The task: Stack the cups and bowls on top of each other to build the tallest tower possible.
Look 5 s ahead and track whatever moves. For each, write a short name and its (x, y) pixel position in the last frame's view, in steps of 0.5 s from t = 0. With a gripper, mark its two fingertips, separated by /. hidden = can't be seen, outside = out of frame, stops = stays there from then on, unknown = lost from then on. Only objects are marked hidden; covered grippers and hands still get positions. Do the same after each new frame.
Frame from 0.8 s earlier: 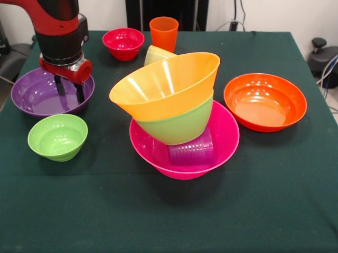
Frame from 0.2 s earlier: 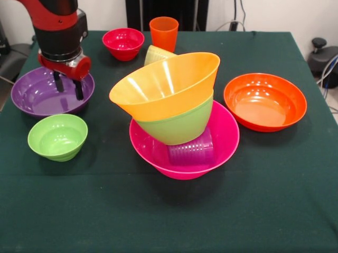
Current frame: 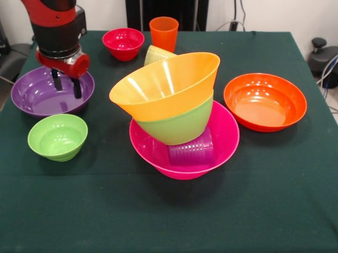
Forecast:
wide purple bowl: (53, 91) (53, 91) (53, 91) (53, 91) (57, 87) (58, 83) (55, 82) (48, 84) (43, 89) stops
black two-finger gripper: (59, 90)/(79, 98) (58, 84)/(78, 93) (68, 85)/(90, 93) (78, 91)/(100, 99) (84, 100)/(105, 107) (82, 105)/(102, 113) (79, 106)/(97, 114) (71, 101)/(85, 108) (52, 89)/(67, 98) (47, 87)/(67, 97) (48, 87)/(68, 97)

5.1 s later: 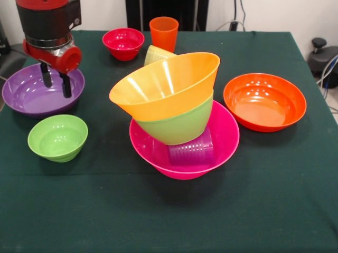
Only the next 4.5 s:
wide purple bowl: (44, 90) (44, 90) (44, 90) (43, 90) (44, 87) (49, 75) (40, 78) (33, 80) (31, 82) (32, 84)
black two-finger gripper: (49, 87)/(68, 98) (62, 89)/(82, 99) (74, 86)/(95, 95) (72, 83)/(92, 92) (72, 87)/(89, 96) (74, 90)/(93, 99) (69, 87)/(83, 96) (64, 85)/(75, 94) (60, 85)/(74, 94) (57, 85)/(76, 94)

